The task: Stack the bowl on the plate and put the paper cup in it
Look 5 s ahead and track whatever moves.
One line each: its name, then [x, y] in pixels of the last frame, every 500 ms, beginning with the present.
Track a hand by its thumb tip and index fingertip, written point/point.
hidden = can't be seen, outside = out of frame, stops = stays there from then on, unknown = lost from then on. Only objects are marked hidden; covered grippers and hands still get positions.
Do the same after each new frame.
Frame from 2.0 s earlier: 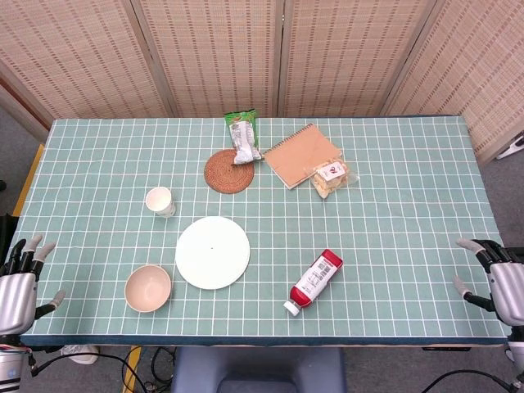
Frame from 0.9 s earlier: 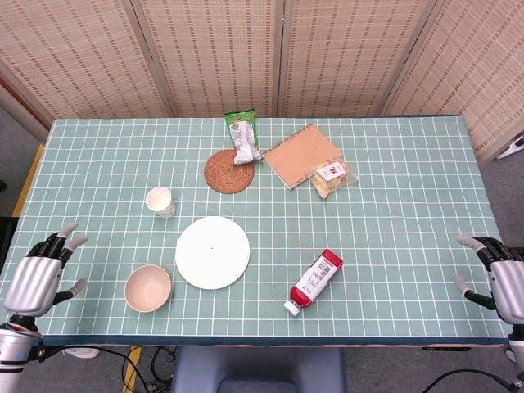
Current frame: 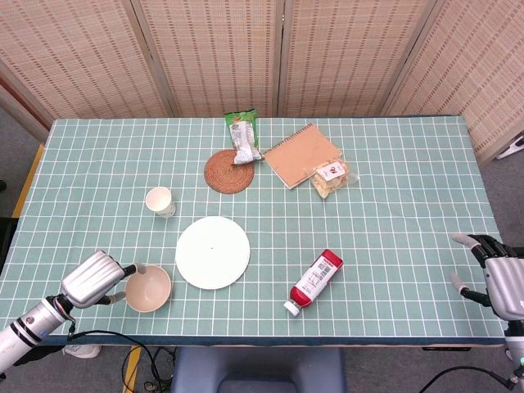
pink bowl: [148, 288] [148, 288] [148, 288] [151, 285] [156, 287] [165, 264] [200, 255] [224, 255] [216, 248] stops
left robot hand: [125, 294]/[144, 270] [128, 314]/[150, 292] [132, 317]/[151, 298] [136, 309]/[144, 300] [138, 303]/[142, 298] [146, 282]/[149, 276] [180, 272]/[183, 267] [205, 269]/[207, 264] [198, 263]/[204, 256] [172, 255]/[187, 235] [153, 243]/[167, 207]
right robot hand: [452, 274]/[451, 237] [449, 274]/[449, 237] [452, 275]/[451, 237] [454, 275]/[453, 237] [454, 274]/[454, 237] [455, 273]/[456, 237] [457, 273]/[458, 237] [462, 276]/[464, 240] stops

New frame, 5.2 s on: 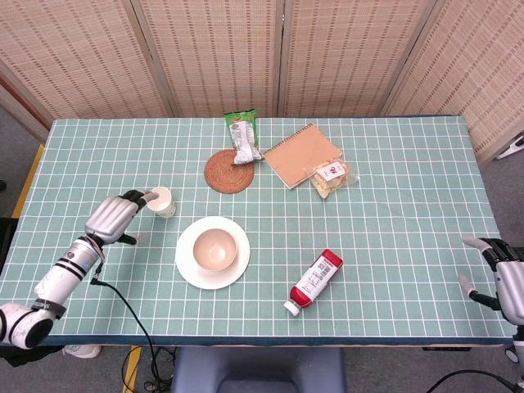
white paper cup: [161, 202] [161, 202] [161, 202] [161, 202] [163, 205] [167, 209] [188, 227] [213, 242] [213, 246] stops
left robot hand: [147, 237]/[158, 195] [153, 223]/[168, 179] [159, 218]/[174, 178] [160, 216]/[170, 179] [160, 216]/[170, 184] [163, 218]/[172, 190] [182, 237]/[196, 205] [204, 251]/[224, 223] [203, 255]/[226, 224] [193, 251]/[220, 213] [130, 233]/[141, 188]

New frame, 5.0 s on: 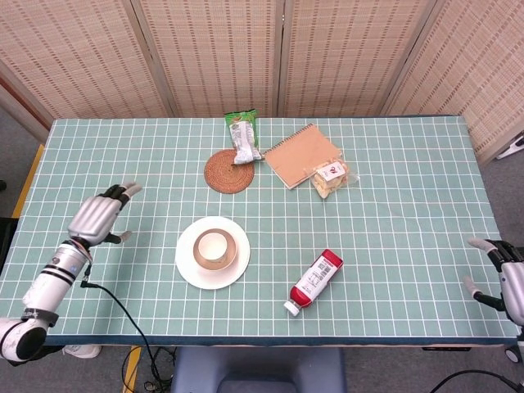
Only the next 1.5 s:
left robot hand: [130, 233]/[141, 188] [82, 251]/[80, 206] [66, 278]/[61, 233] [66, 289]/[61, 242]

